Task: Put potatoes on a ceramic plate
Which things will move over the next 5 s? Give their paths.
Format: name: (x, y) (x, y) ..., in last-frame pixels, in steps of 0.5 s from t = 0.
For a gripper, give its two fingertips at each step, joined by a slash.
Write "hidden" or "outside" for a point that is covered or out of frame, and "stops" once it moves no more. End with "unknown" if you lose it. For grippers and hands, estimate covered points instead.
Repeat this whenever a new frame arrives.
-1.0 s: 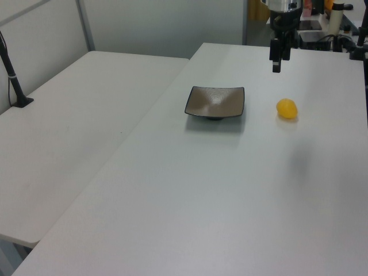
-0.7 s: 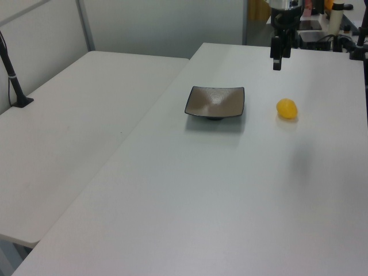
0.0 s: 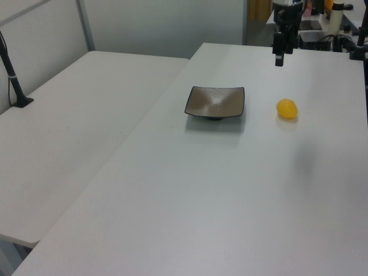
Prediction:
yellow potato: (287, 109) (287, 109) (287, 109) (287, 109) (287, 109) (287, 109) (287, 109) (287, 109) (287, 109) (287, 109) (284, 96)
gripper: (289, 55)/(279, 66) (293, 51)/(279, 61) (300, 50)/(276, 55) (302, 68)/(278, 71) (305, 77)/(282, 79) (304, 86)/(281, 89) (297, 95)/(274, 99) (297, 103)/(275, 108) (297, 109)/(277, 115) (295, 112)/(279, 116) (290, 99)/(274, 103)

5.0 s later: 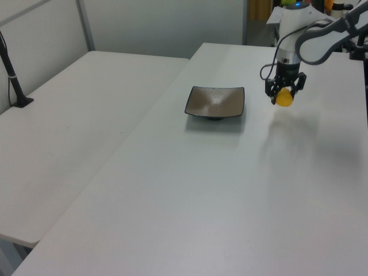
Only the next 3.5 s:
yellow potato: (284, 97) (265, 77) (240, 86) (222, 100) (218, 101) (220, 102) (225, 103) (225, 103)
gripper: (290, 100)/(274, 103) (270, 81)/(254, 82) (246, 91)/(230, 90) (238, 95)/(216, 95) (243, 81)/(221, 82) (276, 65)/(262, 76) (288, 50)/(279, 61) (290, 49)/(280, 58)

